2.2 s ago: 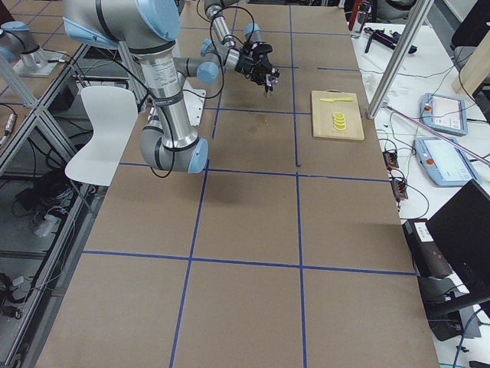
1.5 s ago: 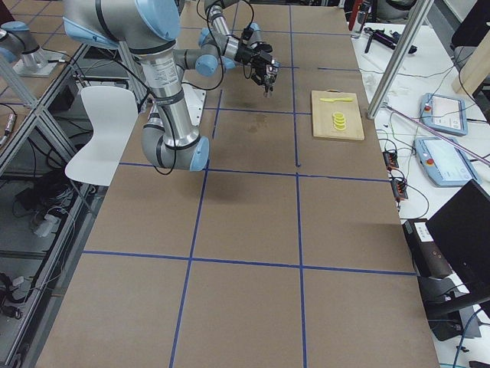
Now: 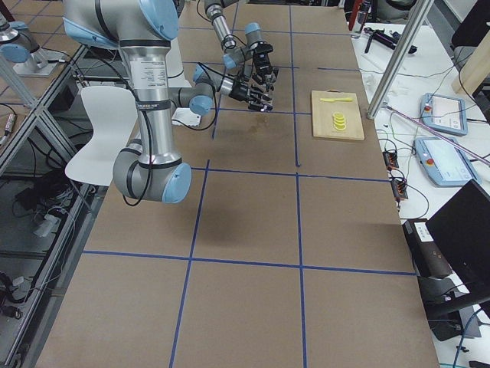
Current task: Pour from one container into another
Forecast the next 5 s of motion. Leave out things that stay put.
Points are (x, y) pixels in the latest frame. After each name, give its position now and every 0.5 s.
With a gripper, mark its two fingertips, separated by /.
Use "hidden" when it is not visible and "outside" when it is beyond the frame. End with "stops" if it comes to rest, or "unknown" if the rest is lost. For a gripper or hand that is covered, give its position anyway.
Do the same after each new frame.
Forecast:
steel jigger: (269, 84) (269, 82) (270, 79) (276, 64) (282, 44) (284, 32) (283, 24) (274, 32) (265, 40) (261, 46) (260, 50)
small clear glass: (266, 103) (264, 111) (262, 119) stops
robot's left gripper: (268, 94)/(264, 95) (268, 94)/(264, 95) (269, 90)/(265, 91) (275, 72)/(272, 73) (281, 51)/(279, 52) (283, 35)/(282, 36) (281, 29)/(281, 30) (271, 36)/(271, 37) (263, 45)/(263, 47) (260, 51)/(260, 53) (258, 55)/(257, 57)
robot's right gripper: (272, 102)/(272, 109) (269, 120)/(268, 128) (267, 120)/(267, 127) (268, 117)/(267, 124) stops

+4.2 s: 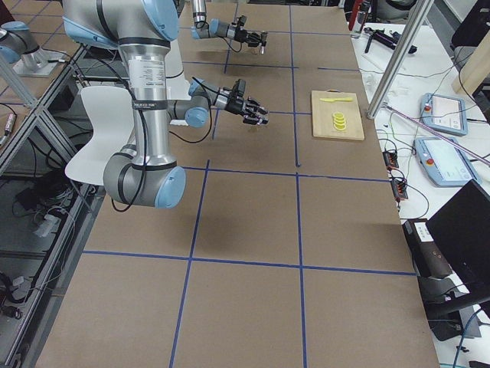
steel jigger: (263, 42) (261, 47) (259, 52) stops
robot's left gripper: (262, 47)/(261, 49) (260, 52)/(259, 54) (257, 56)/(257, 58) (256, 60)/(255, 62) (256, 60)/(256, 61) (256, 59)/(256, 61) stops

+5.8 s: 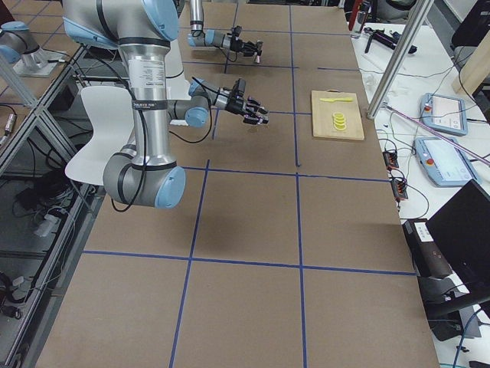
robot's left gripper: (257, 57)/(257, 59) (257, 58)/(256, 60) (257, 58)/(256, 60) (257, 57)/(256, 61) (257, 52)/(255, 59) (258, 46)/(256, 52) (258, 38)/(256, 44) (261, 32)/(256, 39) (273, 22)/(265, 31) (287, 12)/(278, 23) outside/(288, 3)

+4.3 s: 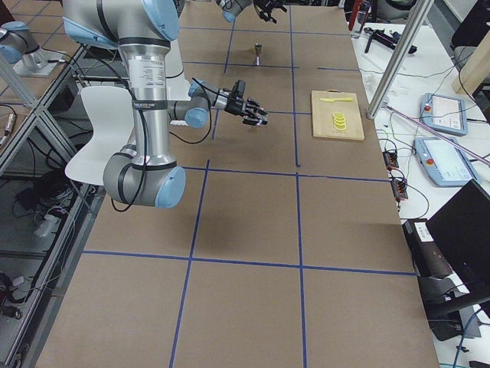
small clear glass: (261, 117) (261, 117) (261, 117) (260, 117) (260, 116) (261, 115) (261, 121) (260, 136) (260, 151) (259, 159) (258, 164)
robot's left gripper: (283, 16)/(273, 27) (293, 2)/(284, 13) outside outside outside outside/(267, 0) outside/(270, 0) stops
robot's right gripper: (267, 116)/(267, 123) (267, 116)/(266, 123) (267, 115)/(266, 123) (267, 115)/(266, 123) (267, 115)/(266, 122) (267, 113)/(266, 120) (267, 119)/(266, 127) (267, 135)/(267, 144) (266, 151)/(265, 159) (265, 162)/(264, 170) (264, 168)/(263, 177)

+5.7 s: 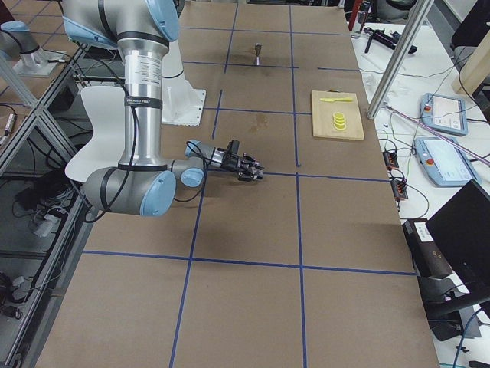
robot's right gripper: (263, 170)/(262, 178) (263, 170)/(262, 178) (263, 170)/(262, 178) (262, 167)/(260, 179) (262, 160)/(260, 175) (262, 149)/(261, 164) (267, 141)/(267, 155) (282, 150)/(284, 164) (288, 178)/(296, 191) (288, 203)/(302, 220) (260, 232)/(268, 257)

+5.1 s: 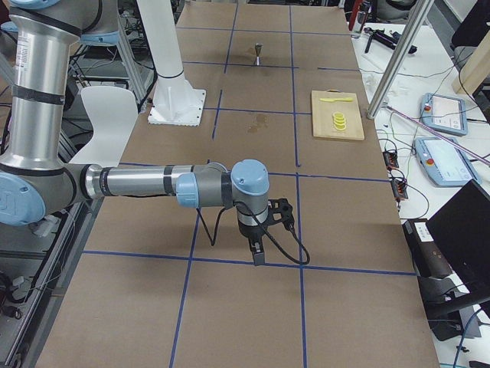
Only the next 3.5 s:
robot's right gripper: (252, 236)/(259, 261) (250, 229)/(251, 256) (245, 232)/(245, 259) (239, 238)/(238, 265) (238, 241)/(236, 268) (237, 242)/(235, 270) (237, 242)/(235, 270) (240, 241)/(239, 268)

